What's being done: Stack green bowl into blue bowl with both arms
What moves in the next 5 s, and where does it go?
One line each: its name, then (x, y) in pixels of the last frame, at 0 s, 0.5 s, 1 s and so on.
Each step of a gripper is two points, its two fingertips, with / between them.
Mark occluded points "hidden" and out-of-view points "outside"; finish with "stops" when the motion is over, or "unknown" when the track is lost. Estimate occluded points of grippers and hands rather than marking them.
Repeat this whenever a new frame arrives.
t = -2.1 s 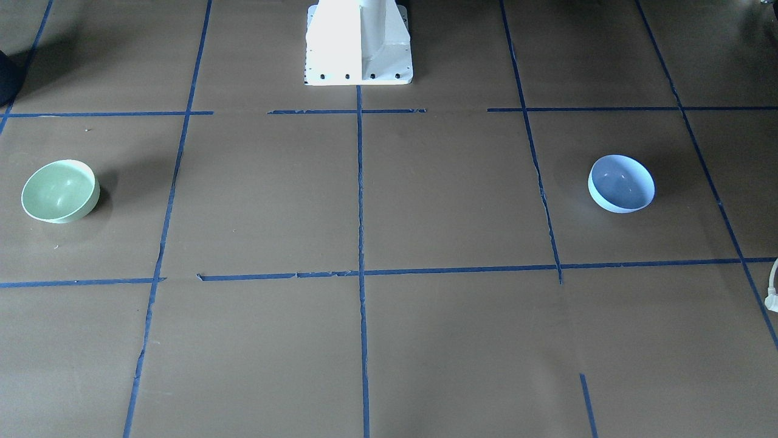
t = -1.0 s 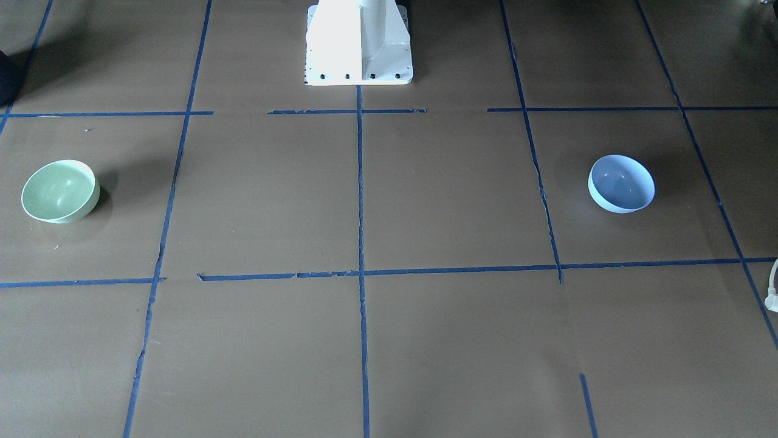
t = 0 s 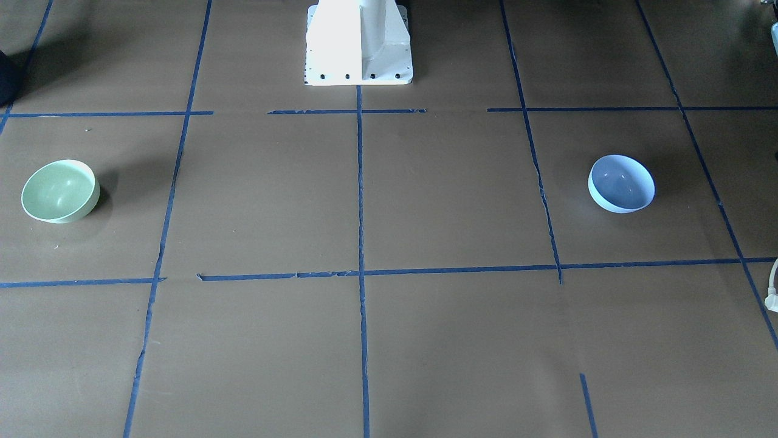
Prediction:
blue bowl: (621, 184) (621, 184) (621, 184) (608, 190) (579, 203) (551, 216) (430, 198) (392, 195) (373, 195) (360, 195) (360, 195)
robot's left gripper: outside (722, 173)/(685, 171) (668, 175)/(633, 175) (651, 178)/(625, 178) (633, 185)/(631, 185) (581, 212)/(579, 212) (449, 198)/(447, 198) (391, 192)/(389, 192) (388, 193)/(385, 193) (405, 190)/(380, 194) (497, 171)/(452, 172)

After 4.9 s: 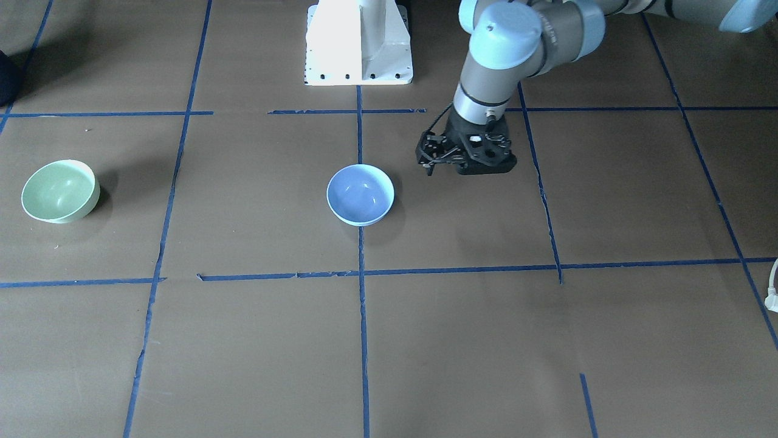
green bowl: (61, 191) (61, 191) (61, 191) (61, 191) (60, 189) (60, 187) (79, 188) (129, 191) (192, 193) (325, 185) (348, 178)
robot's left gripper: (474, 171)/(430, 173) (646, 179)/(598, 175) outside/(763, 140) outside stops
robot's right gripper: outside outside outside outside (37, 183)/outside (49, 188)/(21, 192) (43, 191)/(41, 191) (59, 197)/(57, 198) (174, 205)/(172, 205) (296, 195)/(294, 195) (332, 185)/(329, 185)

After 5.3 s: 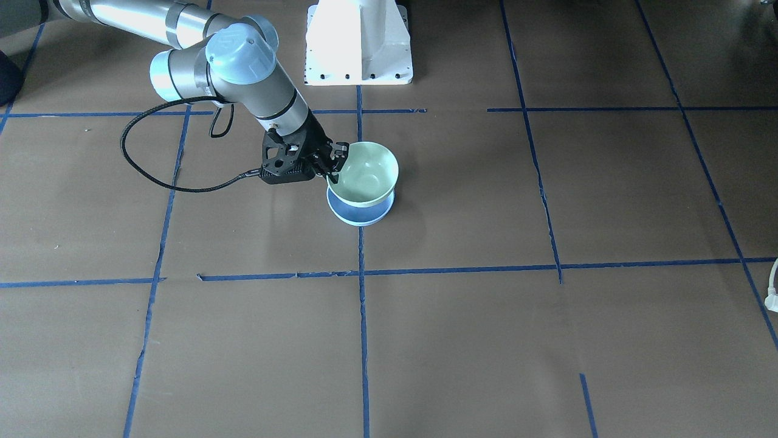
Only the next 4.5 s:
green bowl: (363, 174) (362, 179) (361, 183) (360, 187) stops
robot's right gripper: (335, 182)/(332, 182) (332, 186)/(329, 186) (336, 188)/(326, 189) (347, 185)/(310, 187) (261, 218)/(212, 221) (50, 232)/outside outside outside stops

